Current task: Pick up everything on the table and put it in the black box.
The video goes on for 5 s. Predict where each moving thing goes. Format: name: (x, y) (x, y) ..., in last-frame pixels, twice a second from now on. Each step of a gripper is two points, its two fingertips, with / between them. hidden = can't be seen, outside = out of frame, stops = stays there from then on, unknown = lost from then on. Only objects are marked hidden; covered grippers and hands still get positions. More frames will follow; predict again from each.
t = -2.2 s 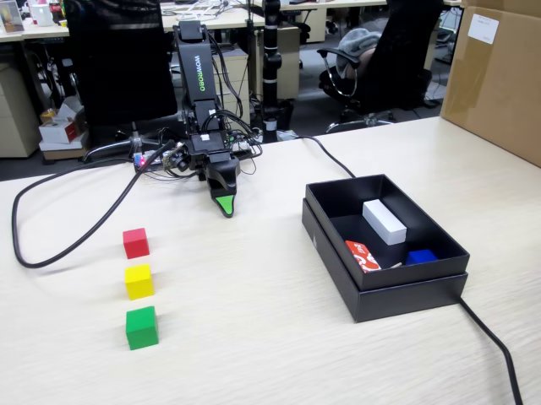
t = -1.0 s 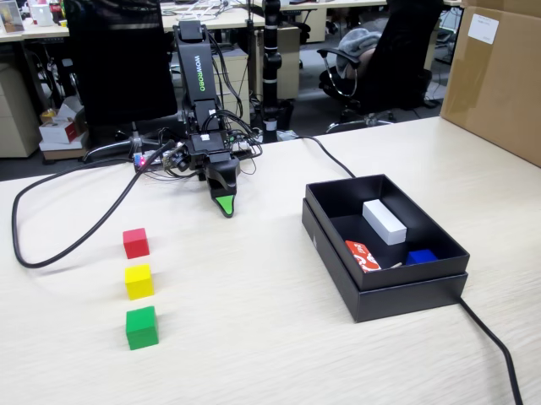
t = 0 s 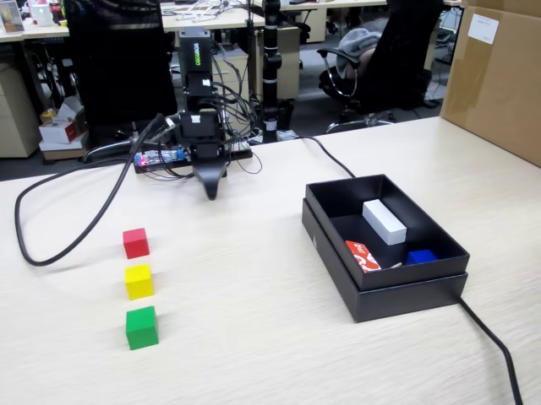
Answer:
red cube: (136, 243) (136, 243) (136, 243) (136, 243) (136, 245) (136, 247) (138, 244) (167, 206) (240, 144) (276, 161) (312, 178)
black robot gripper: (211, 191)/(212, 199) (186, 193)/(185, 206) (161, 196)/(157, 213) (137, 221)/(126, 242) (134, 232)/(124, 254) (136, 240)/(129, 261) (140, 241)/(137, 261) (168, 204)/(169, 219) (237, 141)/(249, 150) (274, 158)/(286, 168) (310, 175)/(324, 187)

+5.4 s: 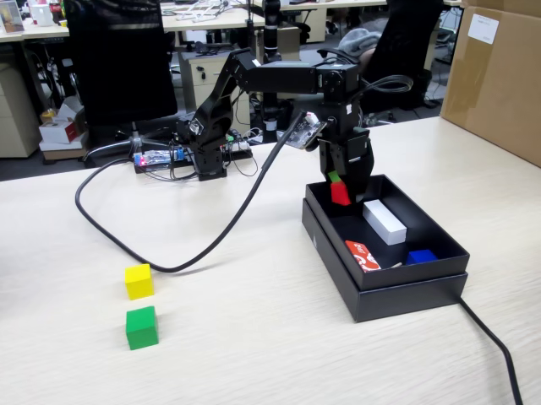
red cube: (341, 192) (343, 221) stops
yellow cube: (139, 282) (139, 282) (139, 282) (139, 282) (139, 282) (139, 282) (176, 247) (239, 189) (318, 174) (337, 197) (343, 209)
black robot gripper: (339, 188)/(353, 202) (330, 176)/(349, 181) (267, 150)/(282, 148) (162, 239)/(158, 261) (153, 254)/(150, 276) (145, 269)/(141, 292) (178, 242)/(180, 262) (237, 186)/(250, 201) (314, 171)/(331, 184) (333, 194)/(349, 208) (333, 178)/(353, 184)

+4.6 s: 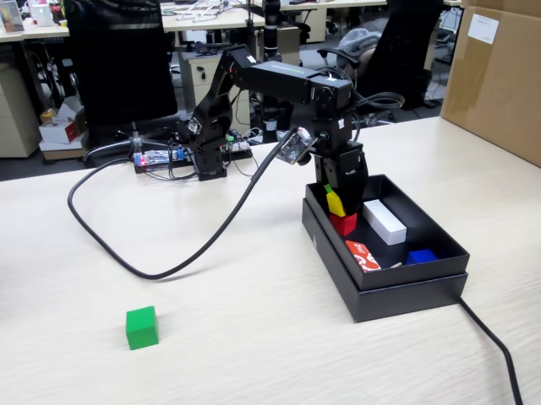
yellow cube: (338, 203) (344, 209) (344, 208) (344, 208) (344, 208) (344, 208) (344, 208) (344, 208) (344, 208) (344, 208) (342, 220)
green cube: (142, 327) (142, 327) (142, 327) (142, 327) (142, 327) (142, 327) (143, 323) (164, 296) (259, 244) (355, 192) (370, 212)
black robot gripper: (333, 200)/(349, 214) (332, 167)/(351, 168) (222, 180)/(228, 189) (154, 262)/(140, 279) (144, 296)/(127, 318) (145, 311)/(131, 337) (148, 309)/(140, 334) (166, 290)/(167, 312) (259, 239)/(268, 256) (351, 188)/(370, 200) (365, 197)/(390, 208)

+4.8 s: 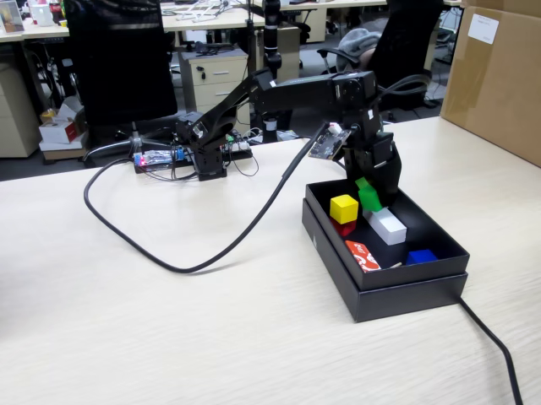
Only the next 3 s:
yellow cube: (344, 208) (340, 236) stops
green cube: (371, 198) (368, 232) stops
black robot gripper: (366, 193)/(387, 207) (363, 203)/(393, 211) (268, 177)/(278, 167) (232, 211)/(237, 198) (228, 215)/(229, 193) stops

